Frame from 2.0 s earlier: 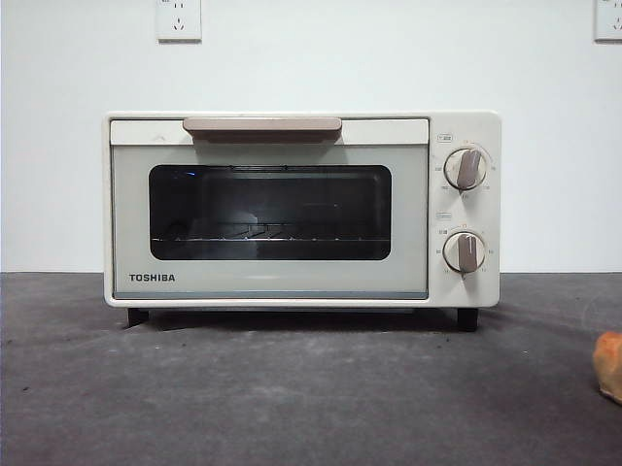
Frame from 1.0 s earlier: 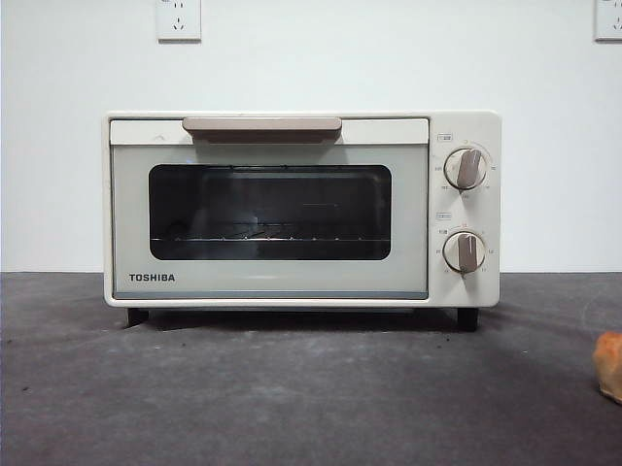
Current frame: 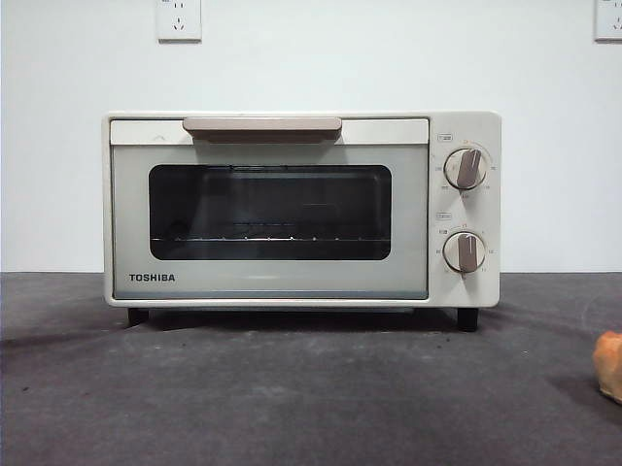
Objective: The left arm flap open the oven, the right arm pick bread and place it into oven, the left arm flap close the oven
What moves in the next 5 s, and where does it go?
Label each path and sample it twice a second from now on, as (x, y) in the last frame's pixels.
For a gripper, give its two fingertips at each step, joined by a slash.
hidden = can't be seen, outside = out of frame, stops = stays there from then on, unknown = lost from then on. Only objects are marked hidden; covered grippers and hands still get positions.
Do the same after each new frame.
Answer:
golden bread roll: (609, 367) (609, 367) (609, 367) (609, 367) (609, 367) (609, 367) (609, 367) (610, 345) (612, 289) (609, 156) (604, 16)
right gripper: outside outside outside outside outside outside (620, 317)/(614, 321) (620, 340)/(613, 347) (620, 286)/(619, 294) outside outside

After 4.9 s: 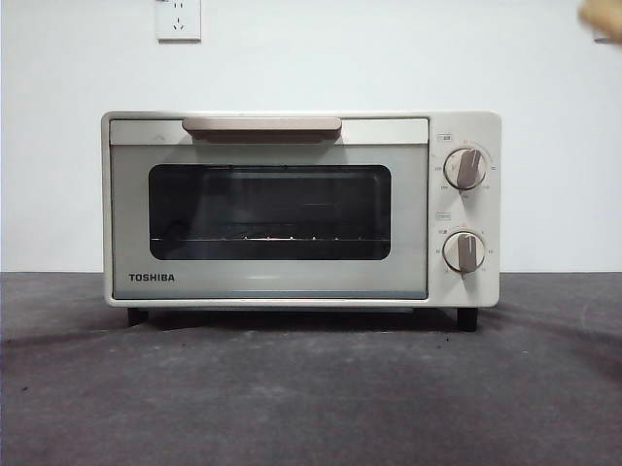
golden bread roll: (604, 16) hidden hidden hidden hidden hidden hidden hidden hidden (496, 22) (351, 112)
oven door with glass window: (269, 208) (269, 208) (269, 208) (269, 208) (267, 208) (262, 215) (258, 234) (254, 283) (253, 334) stops
left gripper: outside (227, 76)/(235, 68) (240, 112)/(249, 105) (243, 117)/(252, 111) (241, 126)/(250, 121) (231, 155)/(241, 150) (219, 212)/(228, 207) (205, 270)/(216, 265) (150, 181)/(162, 174) outside outside
right gripper: outside outside outside outside outside outside outside outside outside (374, 0)/(423, 27) (335, 74)/(376, 101)

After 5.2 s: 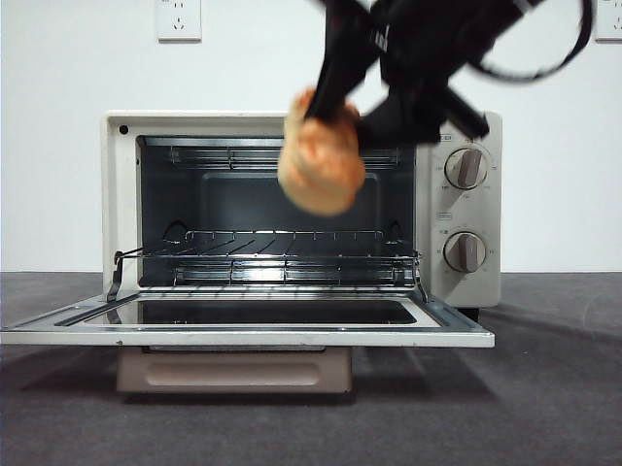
golden bread roll: (321, 155) (317, 189) (334, 196) (339, 209) (341, 221) (342, 223) (342, 223) (342, 223) (342, 223) (343, 219) (343, 213)
oven door with glass window: (253, 332) (253, 332) (253, 332) (253, 332) (253, 332) (253, 332) (253, 332) (253, 332) (253, 332) (256, 307) (263, 243)
left gripper: outside outside outside outside outside (1, 16)/(8, 10) (41, 155)/(53, 147) (5, 297)/(15, 291) (0, 363)/(1, 358) (17, 355)/(22, 349) (77, 259)/(83, 252)
right gripper: (312, 118)/(348, 146) (311, 165)/(343, 183) (329, 173)/(359, 188) (316, 173)/(368, 198) (304, 122)/(377, 165) (304, 31)/(386, 92) outside outside outside outside outside

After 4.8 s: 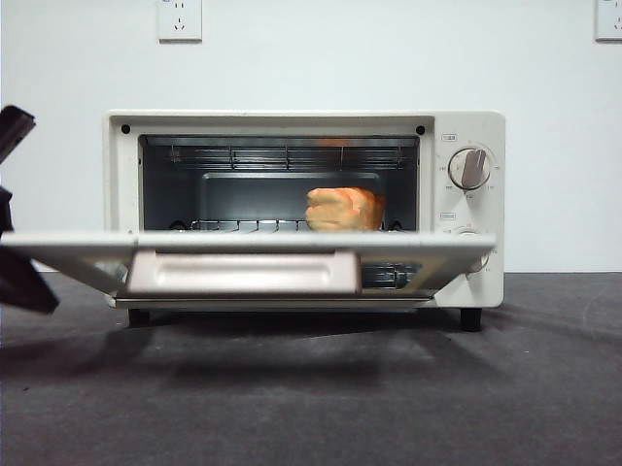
oven door with glass window: (258, 264) (271, 207) stops
left gripper: (48, 312)/(55, 304) (126, 169)/(129, 164) (123, 64)/(127, 62) (121, 0)/(126, 0) outside outside outside outside outside outside outside

